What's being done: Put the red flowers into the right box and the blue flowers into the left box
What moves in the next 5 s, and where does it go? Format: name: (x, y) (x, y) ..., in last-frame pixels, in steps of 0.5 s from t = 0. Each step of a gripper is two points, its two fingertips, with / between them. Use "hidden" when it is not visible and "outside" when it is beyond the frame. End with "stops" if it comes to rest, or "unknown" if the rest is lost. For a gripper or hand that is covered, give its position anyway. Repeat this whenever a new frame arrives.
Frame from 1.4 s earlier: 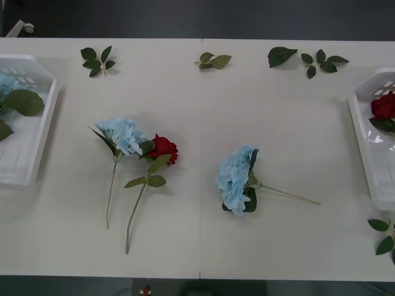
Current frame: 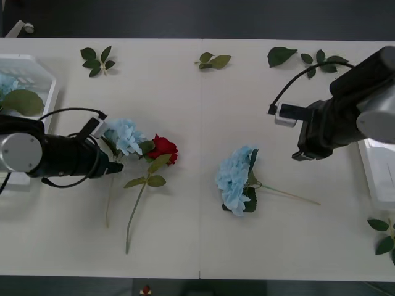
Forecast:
small blue flower: (122, 144) (99, 110) (75, 76) (57, 48) hidden hidden hidden (25, 117) stops
large blue flower: (243, 183) (243, 183) (243, 183) (243, 183) (243, 183) (243, 172) (241, 122) (240, 72) (213, 42) (179, 33) (168, 32)
robot's left gripper: (120, 166)/(100, 150) (126, 165)/(114, 156) (113, 151)/(113, 151) (24, 47)/(24, 47) outside outside outside outside (15, 85)/(5, 84) (103, 133)/(104, 126) (159, 157)/(161, 142)
robot's right gripper: (296, 155)/(304, 121) (277, 201)/(282, 165) (271, 201)/(281, 169) (267, 199)/(277, 168) (267, 198)/(275, 175) (267, 187)/(267, 187) (270, 149)/(270, 149) (261, 101)/(261, 101) (217, 81)/(217, 81) (184, 64)/(184, 64) (176, 69)/(176, 69)

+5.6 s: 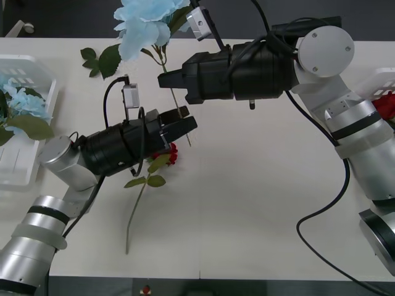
large blue flower: (147, 39) (146, 38) (144, 34) (90, 30) (19, 26) hidden hidden hidden (7, 79) stops
robot's left gripper: (194, 121)/(188, 110) (198, 111)/(195, 107) (196, 109)/(196, 109) (152, 105)/(152, 105) (27, 74)/(27, 74) outside outside outside outside outside (112, 149)/(89, 141)
robot's right gripper: (159, 79)/(159, 79) (157, 78)/(157, 78) (156, 75)/(158, 73) (158, 77)/(176, 64) (195, 104)/(203, 80) (228, 140)/(232, 110) (236, 136)/(240, 103) stops

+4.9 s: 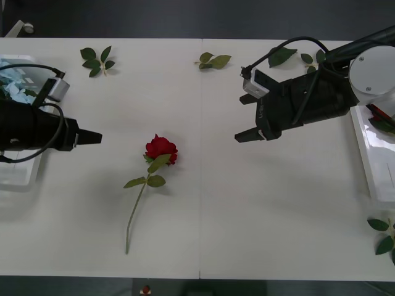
red rose: (154, 170) (154, 170) (154, 170) (153, 170) (149, 165) (134, 140) (109, 99) (138, 82) (185, 65) stops
robot's left gripper: (100, 138)/(76, 131) (147, 170)/(122, 158) (158, 177)/(133, 159) (160, 174)/(136, 157) (152, 170)/(141, 163) (148, 153)/(148, 153) (116, 104)/(116, 104) (147, 84)/(147, 84) (194, 68)/(194, 68) (199, 70)/(199, 70) (198, 69)/(198, 69)
robot's right gripper: (236, 136)/(240, 103) (235, 136)/(240, 103) (235, 136)/(240, 103) (235, 136)/(240, 103) (235, 136)/(240, 103) (235, 136)/(240, 103) (232, 162)/(235, 131) (244, 146)/(242, 117) (241, 163)/(242, 146) (218, 159)/(223, 141) (209, 155)/(211, 149)

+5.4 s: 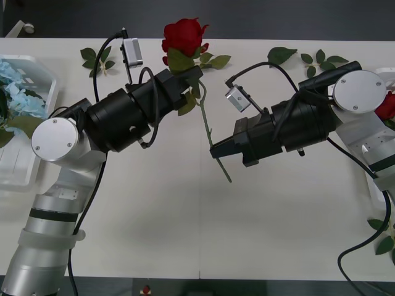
red rose: (188, 67) (251, 62) (314, 58) (376, 54) hidden hidden hidden hidden hidden hidden hidden
robot's left gripper: (199, 69)/(198, 69) (168, 108)/(156, 105) (111, 153)/(108, 134) (113, 141)/(108, 119) (103, 116)/(97, 96) stops
robot's right gripper: (210, 152)/(210, 152) (210, 150)/(210, 150) (283, 135)/(283, 134) outside outside outside outside (385, 128)/outside (302, 129)/(298, 100) (271, 139)/(273, 102) (271, 148)/(272, 110)

